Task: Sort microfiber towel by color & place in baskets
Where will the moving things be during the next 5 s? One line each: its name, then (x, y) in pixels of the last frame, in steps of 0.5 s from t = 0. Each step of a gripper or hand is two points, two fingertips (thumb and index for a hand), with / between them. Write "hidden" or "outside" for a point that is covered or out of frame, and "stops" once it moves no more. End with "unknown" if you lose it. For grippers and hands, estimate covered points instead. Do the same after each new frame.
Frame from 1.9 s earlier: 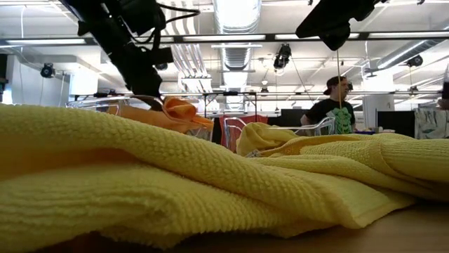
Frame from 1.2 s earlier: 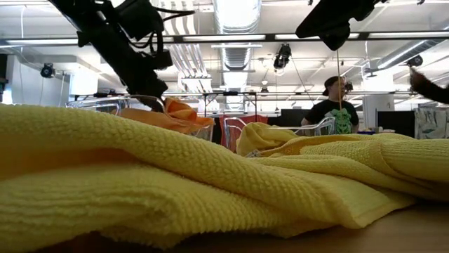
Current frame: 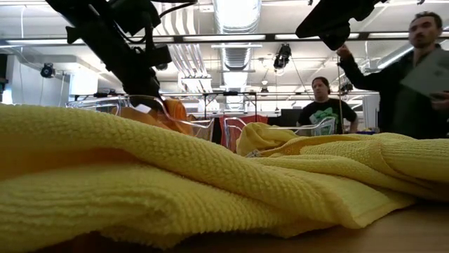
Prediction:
hand on the left: (337, 51)/(335, 39) (314, 60)/(309, 52) (302, 60)/(298, 52) (300, 60)/(295, 52) outside outside (213, 49)/(209, 39) (246, 30)/(250, 17) (307, 24)/(314, 9) (356, 21)/(360, 16) outside
hand on the right: (443, 92)/(431, 95) (400, 90)/(384, 96) (361, 87)/(347, 93) (319, 83)/(308, 89) (292, 85)/(285, 90) (297, 83)/(288, 87) (311, 81)/(298, 84) (342, 86)/(333, 87) (367, 92)/(362, 98) (376, 98)/(370, 104) outside
robot's left gripper: (167, 111)/(167, 111) (166, 118)/(166, 118) (159, 123)/(159, 123) (159, 122)/(160, 125) (153, 109)/(153, 113) (162, 70)/(161, 69) (159, 16)/(155, 2) (148, 9)/outside (150, 11)/outside (152, 17)/outside (154, 13)/outside
robot's right gripper: (300, 33)/(300, 33) (300, 33)/(300, 33) (300, 33)/(300, 33) (300, 33)/(300, 33) (300, 33)/(300, 33) (302, 34)/(302, 35) (309, 45)/(309, 46) (337, 78)/(337, 79) (361, 80)/(361, 81) outside outside

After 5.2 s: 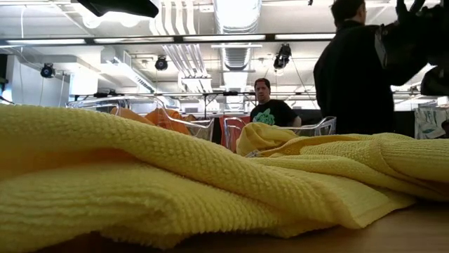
yellow microfiber towel: (384, 157) (384, 157) (384, 157) (376, 147) (346, 107) (316, 67) (293, 47) (283, 55) (284, 77) (286, 94) (287, 105)
hand on the left: outside outside outside outside outside outside outside (361, 93)/(358, 91) (340, 90)/(336, 91) (321, 89)/(316, 91) outside
hand on the right: outside outside outside outside outside outside (379, 98)/(372, 104) (374, 93)/(366, 100) (366, 88)/(355, 99) (343, 85)/(335, 94) (310, 81)/(307, 89)
robot's left gripper: (154, 13)/outside (154, 13)/outside (155, 12)/outside (155, 13)/outside (155, 13)/outside (155, 13)/outside (159, 9)/outside outside outside outside (158, 1)/outside
robot's right gripper: outside (403, 134)/(377, 127) (386, 148)/(367, 140) (368, 162)/(368, 161) (318, 26)/(318, 26) outside outside outside (287, 26)/(287, 26) (295, 49)/(295, 49) (294, 63)/(294, 63)

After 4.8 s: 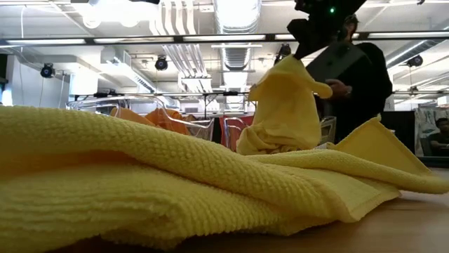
yellow microfiber towel: (288, 102) (286, 110) (285, 119) (283, 127) (283, 127) (282, 127) (282, 127) (281, 125) (281, 125) (281, 127) (284, 131)
hand on the left: outside outside outside outside outside outside (245, 82)/(247, 79) (228, 65)/(233, 62) (236, 59)/(242, 57) (249, 64)/(253, 63) (252, 81)/(254, 86)
hand on the right: (328, 81)/(324, 89) (284, 80)/(280, 89) (240, 80)/(236, 88) (196, 79)/(192, 87) outside outside outside (229, 99)/(225, 105) (230, 100)/(226, 105) (222, 105)/(219, 109) outside
robot's right gripper: (295, 57)/(295, 57) (289, 76)/(289, 76) (291, 94)/(291, 94) (290, 116)/(290, 116) (288, 119)/(288, 119) (287, 122)/(287, 122) (286, 116)/(291, 114) (287, 86)/(293, 86) (275, 84)/(275, 84) (286, 112)/(286, 112) (290, 125)/(290, 125)

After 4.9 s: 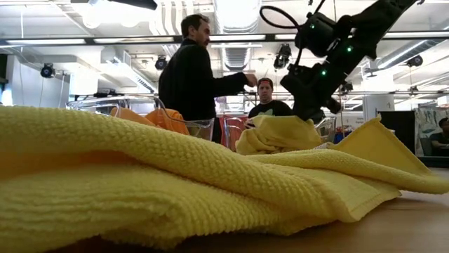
hand on the left: (253, 80)/(256, 85) (246, 83)/(247, 89) (238, 88)/(239, 93) outside outside outside outside outside outside outside (73, 58)/(80, 62)
hand on the right: outside outside outside outside outside (141, 89)/(139, 96) (118, 88)/(115, 94) (101, 87)/(98, 93) outside outside outside
robot's left gripper: (154, 7)/outside (154, 8)/outside (154, 8)/outside (154, 8)/outside (154, 8)/outside (154, 9)/(150, 1) (153, 11)/(150, 2) (153, 12)/(150, 2) (153, 12)/(150, 2) (146, 15)/outside (85, 35)/outside
robot's right gripper: (290, 121)/(290, 121) (292, 133)/(292, 133) (291, 116)/(291, 116) (297, 97)/(297, 97) (294, 114)/(294, 114) (295, 132)/(295, 132) (296, 135)/(296, 135) (296, 131)/(296, 131) (295, 107)/(295, 107) (287, 76)/(287, 76) (282, 54)/(282, 54)

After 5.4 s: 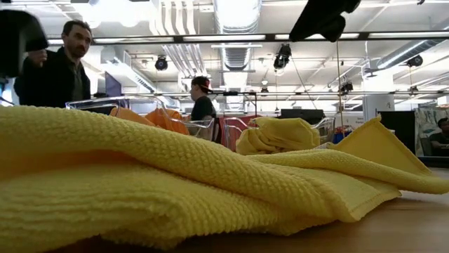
orange microfiber towel: hidden hidden hidden hidden hidden hidden hidden hidden (71, 34) (121, 33) (134, 39)
hand on the left: (39, 51)/(46, 53) (95, 54)/(102, 58) (151, 58)/(158, 62) (202, 61)/(209, 64) (233, 60)/(241, 56) (262, 58)/(269, 48) outside outside outside outside outside
robot's left gripper: (13, 74)/outside outside outside outside outside outside outside outside outside outside outside
robot's right gripper: (293, 39)/(293, 39) (312, 38)/(312, 38) (311, 58)/(311, 58) (306, 66)/(306, 66) (302, 63)/(302, 63) stops

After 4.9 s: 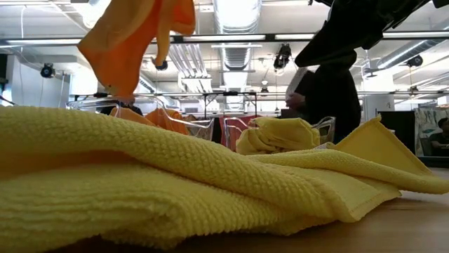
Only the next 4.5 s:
orange microfiber towel: (132, 37) (144, 50) (154, 50) (159, 50) (150, 68) (147, 87) (147, 98) (147, 106) (147, 117) (143, 120)
hand on the left: outside outside outside outside (290, 63)/(294, 51) (278, 60)/(280, 47) outside outside outside outside
hand on the right: (293, 94)/(286, 101) (284, 90)/(276, 97) (264, 90)/(256, 97) (237, 90)/(230, 97) outside outside outside outside outside (125, 83)/(118, 89)
robot's left gripper: outside (163, 1)/(163, 1) outside outside (163, 9)/(163, 9) (157, 36)/(157, 36) (155, 55)/(155, 55) (139, 82)/(139, 82) (121, 114)/(121, 114) (112, 139)/(112, 139)

